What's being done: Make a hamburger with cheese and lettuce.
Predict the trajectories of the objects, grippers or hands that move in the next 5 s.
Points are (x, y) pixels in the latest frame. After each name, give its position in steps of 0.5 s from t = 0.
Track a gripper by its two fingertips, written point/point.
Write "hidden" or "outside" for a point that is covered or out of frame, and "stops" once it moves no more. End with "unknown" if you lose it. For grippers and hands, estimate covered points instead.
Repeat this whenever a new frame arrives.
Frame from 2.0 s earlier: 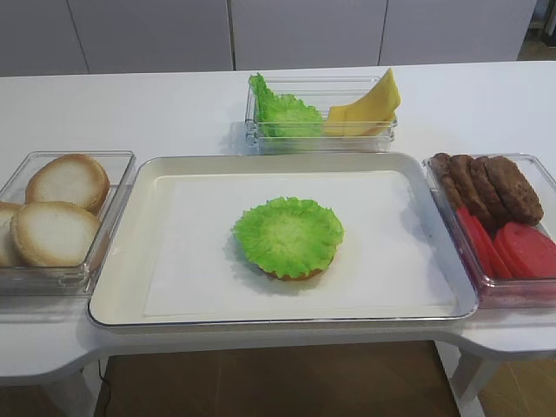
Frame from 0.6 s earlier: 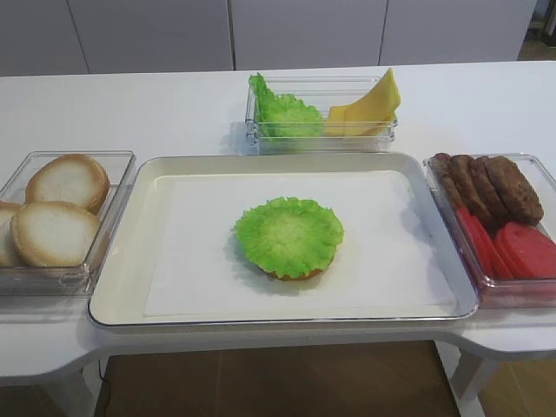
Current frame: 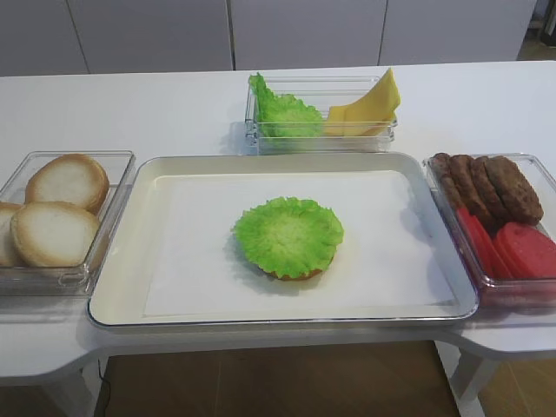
red tomato slice: (475, 242) (475, 242) (475, 242) (475, 242) (475, 242) (476, 242) (478, 243) (480, 243) (481, 240) (480, 230) (493, 204)
robot's right gripper: outside outside (512, 106)/(552, 118) (439, 210)/(478, 207) (442, 234)/(478, 228) (447, 234)/(471, 230) (449, 238)/(469, 235) (459, 233)/(465, 232) (458, 229)/(462, 229) (467, 217)/(471, 216) (486, 186)/(491, 185)

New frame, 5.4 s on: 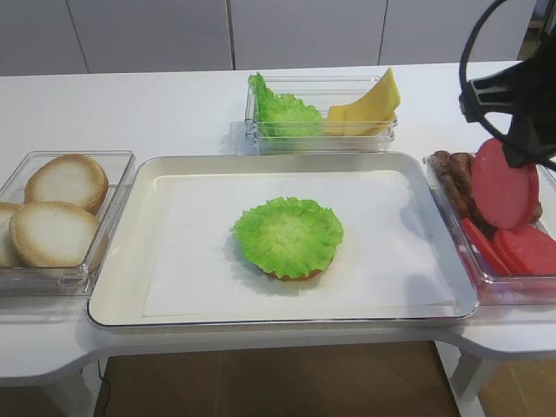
red tomato slice: (504, 184) (453, 131) (346, 151) (327, 189) (324, 197) (320, 204) (319, 210) (304, 229) (297, 235) stops
robot's right gripper: (502, 164)/(507, 164) (453, 106)/(458, 104) (327, 136)/(330, 134) (311, 181)/(314, 178) (309, 188)/(311, 185) (302, 194)/(305, 192) (297, 201)/(300, 199) (285, 217)/(300, 203) (266, 234)/(285, 221) (296, 197)/(328, 178) (461, 104)/(503, 101)

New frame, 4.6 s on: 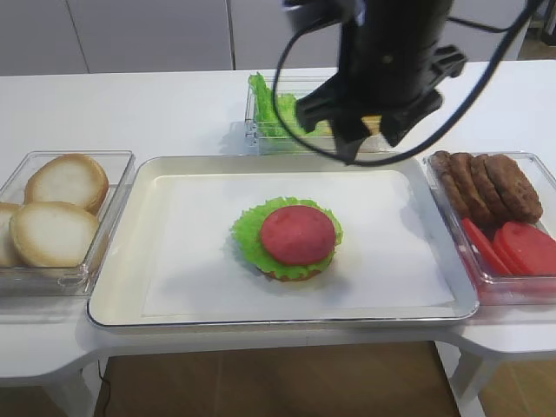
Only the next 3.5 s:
robot's right gripper: (334, 168)/(369, 153) (512, 100)/(554, 101) outside outside stops

